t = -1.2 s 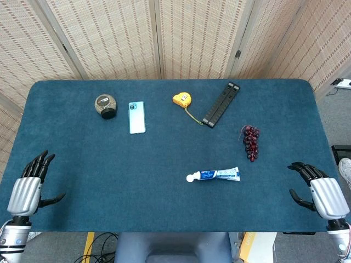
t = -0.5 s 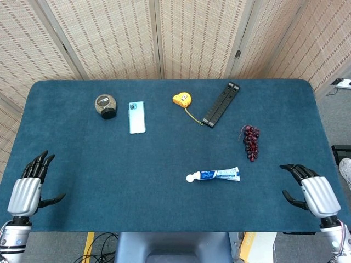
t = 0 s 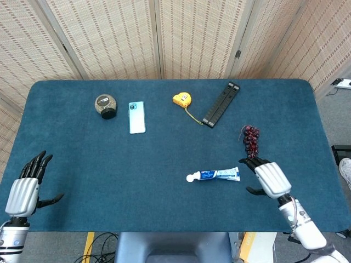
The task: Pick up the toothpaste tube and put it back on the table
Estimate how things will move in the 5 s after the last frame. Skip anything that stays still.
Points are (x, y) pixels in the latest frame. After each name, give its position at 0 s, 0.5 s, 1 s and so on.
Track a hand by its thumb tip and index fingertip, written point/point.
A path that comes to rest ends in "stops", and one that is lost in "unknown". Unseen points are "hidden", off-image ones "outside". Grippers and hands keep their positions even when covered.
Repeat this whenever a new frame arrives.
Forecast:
blue and white toothpaste tube: (215, 175) (215, 175) (215, 175) (214, 174) (211, 174) (191, 171) (166, 171) (157, 172) (157, 174) (158, 176) (153, 177)
left robot hand: (64, 193)/(52, 155) (60, 194)/(48, 156) (60, 195)/(48, 157) (59, 195)/(47, 156) (61, 191)/(50, 153) (78, 182)/(72, 142) (105, 176)/(106, 137) (125, 175)/(126, 135) (133, 175)/(137, 136) (138, 177)/(140, 134) (140, 181)/(142, 135)
right robot hand: (246, 188)/(239, 161) (224, 184)/(214, 160) (217, 182)/(208, 164) (213, 179)/(208, 167) (209, 179)/(204, 168) (192, 175)/(189, 166) (170, 175)/(167, 165) (161, 176)/(157, 165) (159, 177)/(156, 167) (159, 179)/(156, 168) (155, 180)/(151, 169)

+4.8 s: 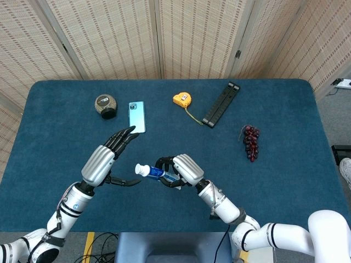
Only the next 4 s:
blue and white toothpaste tube: (158, 175) (145, 180) (140, 182) (139, 183) (140, 183) (159, 180) (187, 173) (193, 177) (192, 179)
left robot hand: (141, 180)/(139, 133) (139, 181)/(146, 138) (143, 183)/(152, 142) (146, 185)/(155, 146) (148, 187)/(156, 148) (136, 180)/(142, 140) (120, 171)/(123, 135) (98, 167)/(90, 129) (68, 174)/(55, 135)
right robot hand: (160, 178)/(156, 167) (146, 183)/(143, 172) (140, 186)/(135, 173) (140, 189)/(134, 174) (142, 189)/(134, 175) (160, 183)/(154, 172) (189, 179)/(180, 166) (218, 167)/(207, 144) (263, 168)/(257, 140)

